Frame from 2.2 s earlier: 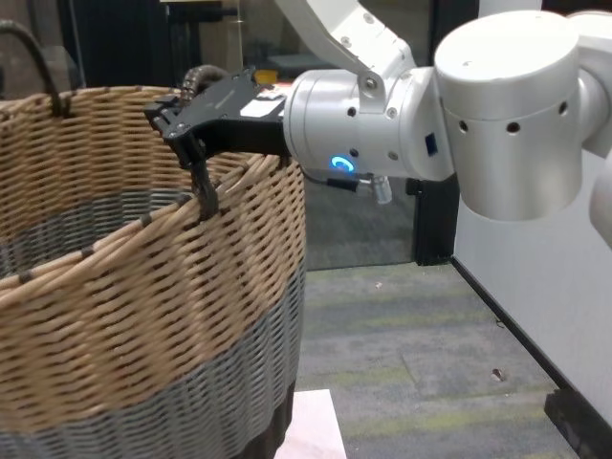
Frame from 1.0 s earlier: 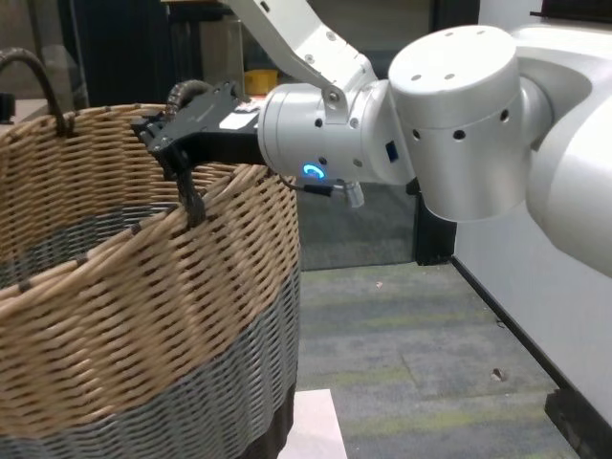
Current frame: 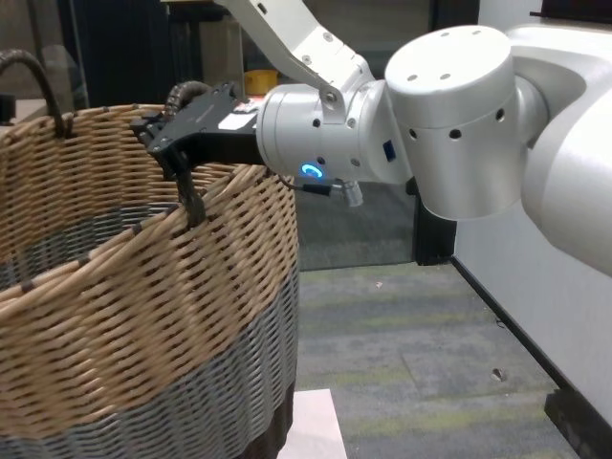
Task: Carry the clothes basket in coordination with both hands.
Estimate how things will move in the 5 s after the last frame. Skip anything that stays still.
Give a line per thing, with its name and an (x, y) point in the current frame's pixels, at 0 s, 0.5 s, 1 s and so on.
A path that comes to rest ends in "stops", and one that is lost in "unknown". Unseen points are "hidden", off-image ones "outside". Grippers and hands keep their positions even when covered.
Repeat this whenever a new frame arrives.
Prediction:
woven clothes basket: (137, 290) (138, 291) (138, 293) (139, 289) (139, 289) (138, 291) (136, 297) (133, 302) (136, 316) (139, 326) (142, 327)

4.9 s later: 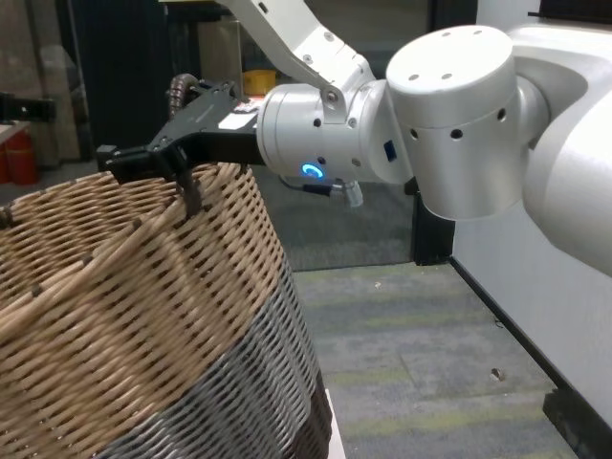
woven clothes basket: (139, 326) (153, 329) (166, 330) (178, 329) (195, 331) (202, 330) stops
robot's left gripper: (6, 103) (6, 103) (7, 103) (6, 102) (6, 103) (6, 103) (9, 101) (56, 11) outside stops
robot's right gripper: (146, 133) (163, 175) (239, 201) (294, 177) (312, 132) outside outside outside outside outside outside

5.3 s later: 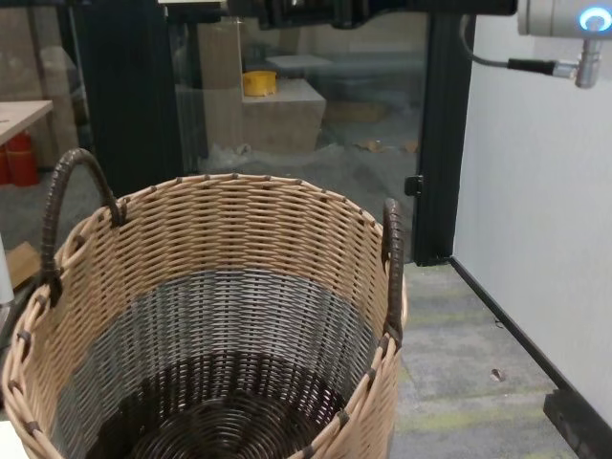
woven clothes basket: (205, 329) (205, 329) (205, 329) (205, 329) (205, 329) (205, 329) (205, 329) (142, 336) (81, 344) (19, 354) hidden

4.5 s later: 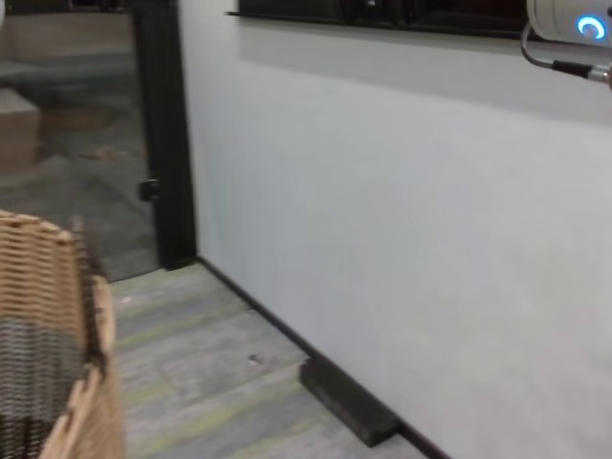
robot's left gripper: outside outside outside outside outside (166, 18) (181, 93) stops

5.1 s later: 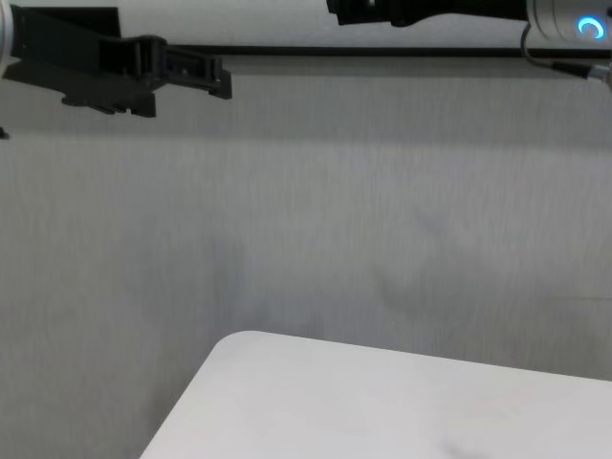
robot's left gripper: (182, 92) (182, 93) (181, 91) (186, 89) (189, 77) (194, 74) (205, 93) (221, 77) (234, 21) (237, 32) (237, 32)
robot's right gripper: outside outside outside outside (377, 21) (358, 42) (373, 43) (388, 43) (380, 51) stops

